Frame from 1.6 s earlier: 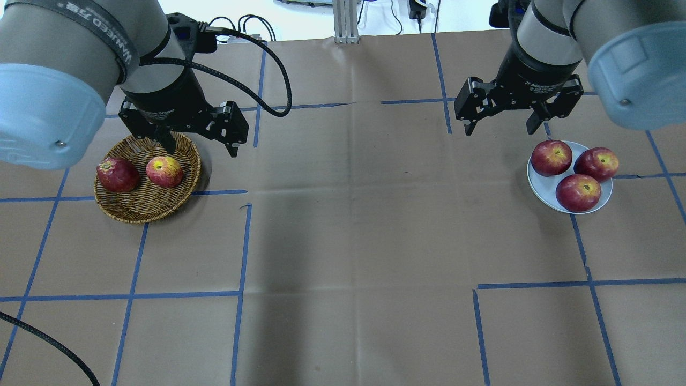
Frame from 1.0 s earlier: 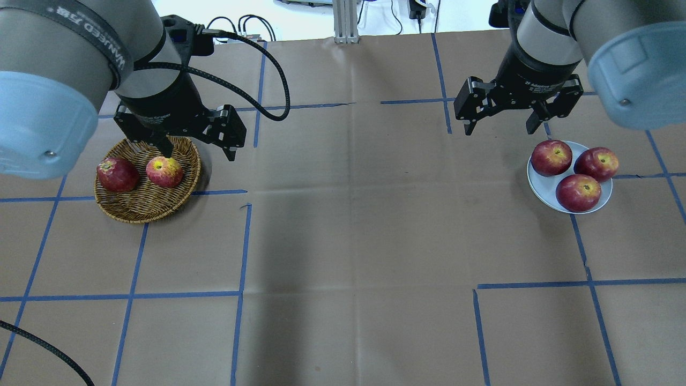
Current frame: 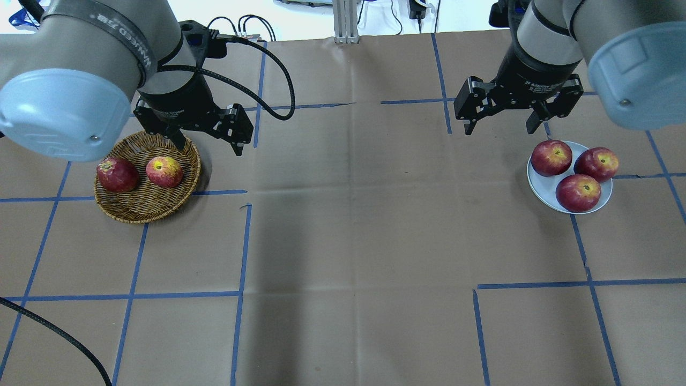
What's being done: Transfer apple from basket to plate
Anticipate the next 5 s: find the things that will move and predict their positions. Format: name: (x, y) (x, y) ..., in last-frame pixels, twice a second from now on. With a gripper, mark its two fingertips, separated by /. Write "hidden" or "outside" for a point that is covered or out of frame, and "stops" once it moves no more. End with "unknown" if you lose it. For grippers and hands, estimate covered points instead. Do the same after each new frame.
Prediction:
red-yellow apple: (164, 172) (164, 172) (164, 172) (164, 172) (164, 172) (163, 172) (165, 166) (218, 167) (292, 171) (356, 175) (357, 176)
robot's left gripper: (183, 144)/(236, 149) (164, 127)/(206, 138) (139, 136)/(173, 148) (150, 148)/(180, 160) (151, 158)/(181, 169) (153, 165)/(181, 176) (159, 166)/(177, 172) (207, 158)/(229, 160) (301, 164)/(323, 162) (343, 177)/(363, 175) (345, 180)/(369, 178)

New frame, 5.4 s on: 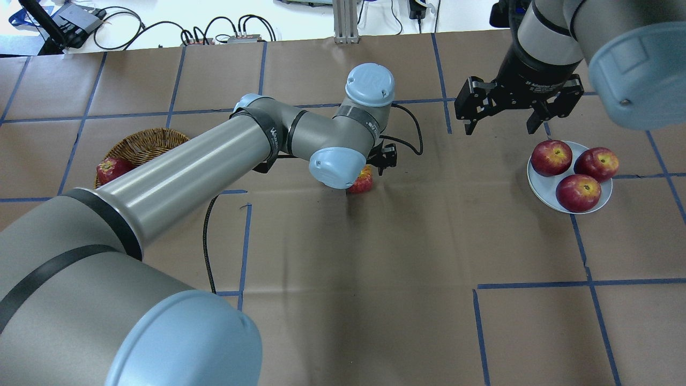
red-yellow apple: (358, 177) (358, 177) (358, 177) (358, 177) (358, 177) (358, 177) (358, 177) (358, 177) (357, 166) (414, 141) (494, 109)
robot's left gripper: (339, 173)/(376, 171) (316, 149)/(359, 149) (231, 139)/(284, 147) (161, 154)/(218, 164) (156, 154)/(214, 164) (155, 155)/(213, 165) (154, 155)/(212, 166) stops
robot's right gripper: (470, 129)/(526, 129) (469, 130)/(526, 129) (468, 131)/(525, 131) (459, 127)/(515, 128) (391, 127)/(441, 128) (346, 148)/(388, 148) (339, 164)/(377, 164) (338, 180)/(374, 179) (346, 173)/(370, 172) (364, 140)/(388, 139) (476, 114)/(503, 111)

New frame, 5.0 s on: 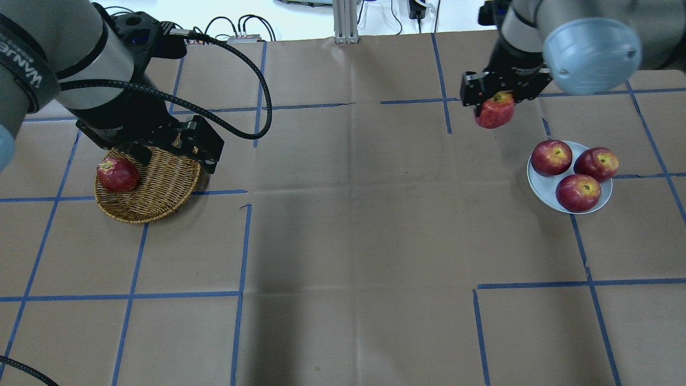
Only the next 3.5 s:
red-yellow apple: (494, 109) (541, 124) (587, 139) (596, 148) (591, 154) stops
robot's right gripper: (476, 114)/(503, 111) (571, 128)/(596, 123) (584, 146)/(606, 140) (581, 155)/(603, 150) (576, 163)/(602, 157) (582, 144)/(620, 135) (565, 105)/(610, 96) (500, 112)/(553, 107)

